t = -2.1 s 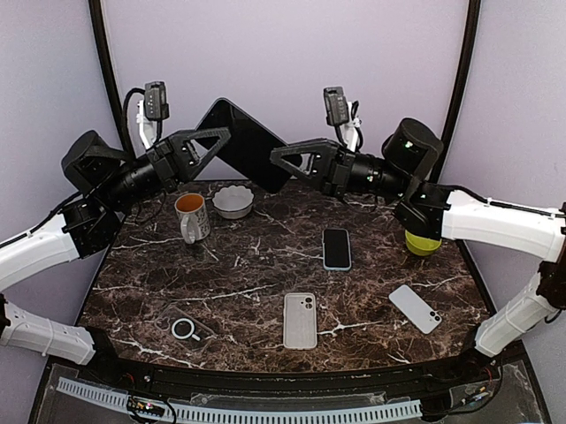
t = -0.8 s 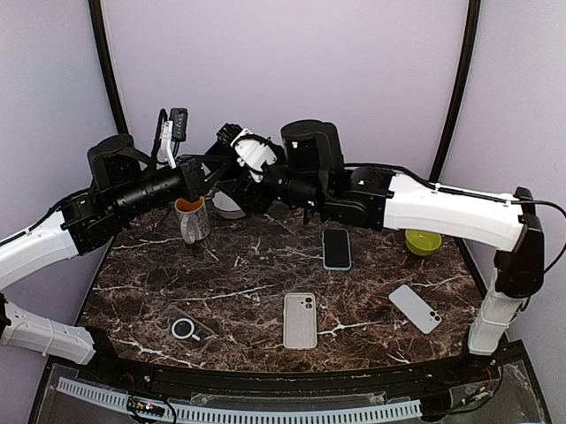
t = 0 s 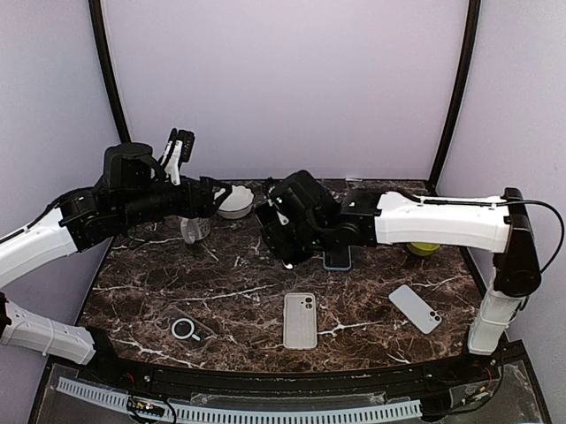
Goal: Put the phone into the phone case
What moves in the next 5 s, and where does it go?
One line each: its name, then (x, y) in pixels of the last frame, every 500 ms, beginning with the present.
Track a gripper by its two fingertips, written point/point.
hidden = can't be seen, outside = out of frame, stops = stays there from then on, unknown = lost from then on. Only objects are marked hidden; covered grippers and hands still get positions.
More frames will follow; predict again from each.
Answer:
black phone: (286, 244) (319, 303) (327, 318) (330, 302) (322, 290) (314, 284) (311, 294) (312, 307) (312, 312) stops
beige phone case: (300, 321) (300, 321) (300, 320) (310, 317) stops
robot's left gripper: (203, 185)/(231, 188) (188, 207)/(217, 211) (183, 209)/(212, 214) (182, 208)/(211, 213) (181, 208)/(211, 213) (192, 216)/(225, 230) (201, 206)/(234, 223) stops
robot's right gripper: (265, 237)/(291, 223) (300, 303)/(326, 291) (314, 312)/(340, 299) (321, 297)/(342, 279) (308, 285)/(330, 268) (295, 271)/(323, 266) (299, 284)/(327, 282) (296, 297)/(324, 293) (297, 305)/(325, 299) (295, 309)/(322, 303) (294, 310)/(322, 305)

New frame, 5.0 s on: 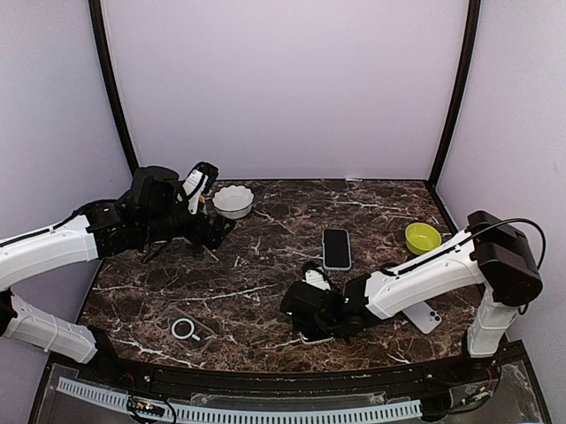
robot's left gripper: (203, 205)/(234, 224) (203, 206)/(234, 225) (202, 205)/(233, 225) (202, 205)/(233, 225) (247, 243)/(261, 256) (283, 298)/(294, 298) (292, 301)/(303, 301) (293, 301)/(305, 303) (293, 322)/(305, 326) (293, 329)/(306, 332) (287, 326)/(303, 332)
robot's right gripper: (294, 310)/(322, 305) (294, 311)/(322, 305) (291, 313)/(324, 305) (293, 304)/(326, 295) (310, 298)/(332, 295) (316, 295)/(332, 294) (318, 305)/(328, 306) (320, 312)/(333, 312) (322, 327)/(328, 327) (323, 329)/(323, 329) (328, 313)/(337, 312)

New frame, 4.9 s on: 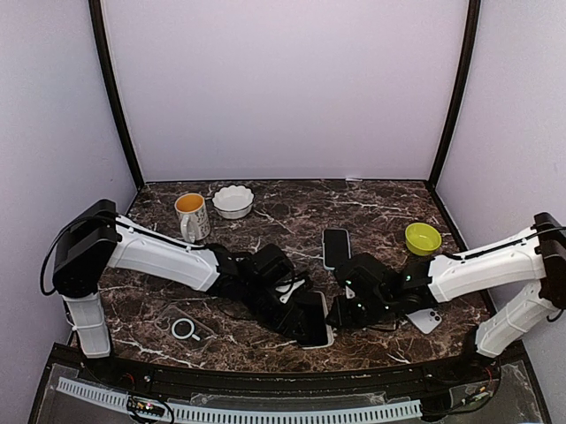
robot's left gripper: (290, 330)/(306, 336) (281, 307)/(291, 310) (290, 320)/(294, 320) (297, 321)/(300, 322) (297, 322)/(303, 325) (286, 312)/(300, 315) (291, 306)/(303, 303) (295, 313)/(308, 311) (299, 310)/(313, 308) (299, 307)/(314, 304) (269, 272)/(285, 269)
robot's right gripper: (327, 319)/(334, 319) (321, 305)/(337, 304) (315, 310)/(329, 310) (313, 309)/(328, 310) (322, 310)/(341, 310) (328, 314)/(345, 314) (314, 311)/(328, 312) (313, 311)/(327, 312) (315, 314)/(330, 314) (315, 310)/(336, 309) (289, 314)/(315, 306)

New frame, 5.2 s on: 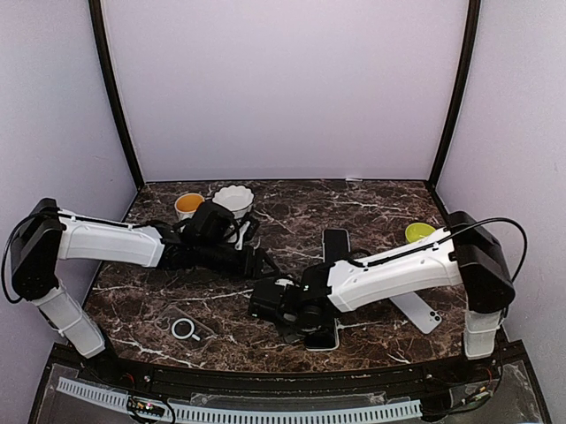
robot's left gripper: (261, 274)/(278, 272) (258, 280)/(275, 278) (259, 284)/(276, 282) (265, 281)/(282, 280) (301, 293)/(317, 292) (306, 297)/(318, 297) (307, 297)/(317, 297) (312, 292)/(323, 292) (315, 290)/(324, 291) (310, 291)/(321, 295) (305, 293)/(317, 296)
robot's right gripper: (286, 327)/(311, 315) (308, 336)/(323, 324) (319, 333)/(333, 321) (320, 310)/(348, 297) (338, 319)/(361, 316) (348, 342)/(364, 339) (340, 345)/(352, 343) (340, 345)/(352, 343) (339, 345)/(351, 343) (334, 343)/(348, 341) (329, 346)/(346, 339)

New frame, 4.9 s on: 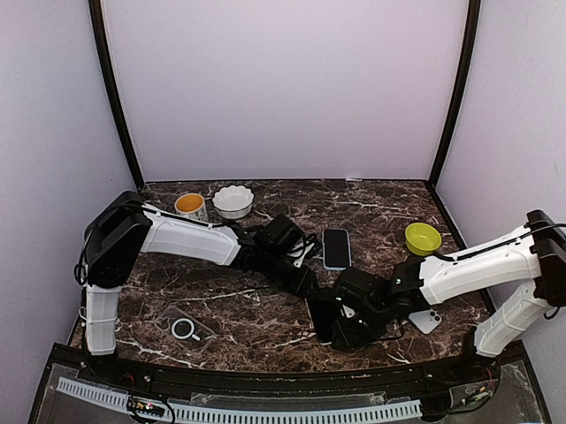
robot's left gripper: (308, 292)/(319, 295) (302, 289)/(314, 293) (287, 275)/(302, 279) (278, 275)/(294, 279) (277, 277)/(292, 281) (277, 277)/(293, 281) (283, 291)/(300, 294) (292, 302)/(309, 304) stops
robot's right gripper: (333, 344)/(349, 339) (320, 346)/(340, 334) (293, 326)/(315, 312) (311, 338)/(324, 323) (319, 331)/(326, 323) (321, 329)/(334, 315) (341, 299)/(358, 295) (337, 307)/(346, 305) (341, 304)/(347, 303) (340, 304)/(344, 303) (339, 305)/(339, 305)

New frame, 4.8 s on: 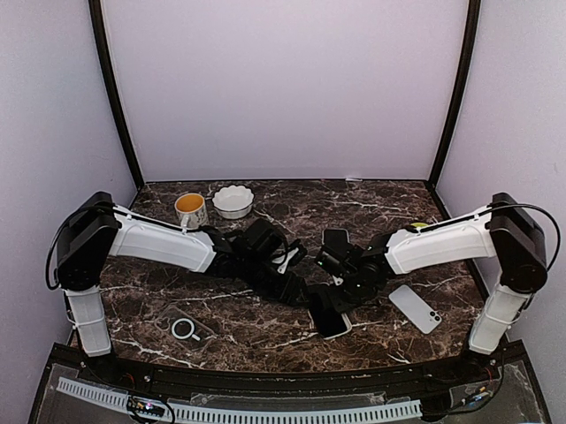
black phone: (326, 310) (319, 305) (312, 298) (313, 296) (314, 293) (313, 298) (314, 301) (315, 301) (316, 298) (312, 294) (309, 291)
beige phone case: (327, 311) (323, 307) (316, 301) (316, 299) stops
robot's left gripper: (294, 301)/(311, 304) (297, 304)/(313, 305) (296, 315)/(309, 313) (304, 316)/(308, 314) (303, 313)/(307, 313) (299, 315)/(304, 314) (292, 317)/(302, 316) (302, 319)/(310, 317) (308, 319)/(309, 319) (300, 309)/(301, 309) (299, 309)/(300, 310)
robot's right gripper: (339, 305)/(342, 304) (335, 302)/(335, 302) (328, 294)/(328, 294) (329, 294)/(329, 294) (332, 292)/(332, 292) (328, 295)/(328, 295) (331, 297)/(331, 297) (332, 297)/(332, 297) (333, 297)/(333, 297) (324, 274)/(346, 272) (297, 273)/(326, 275)

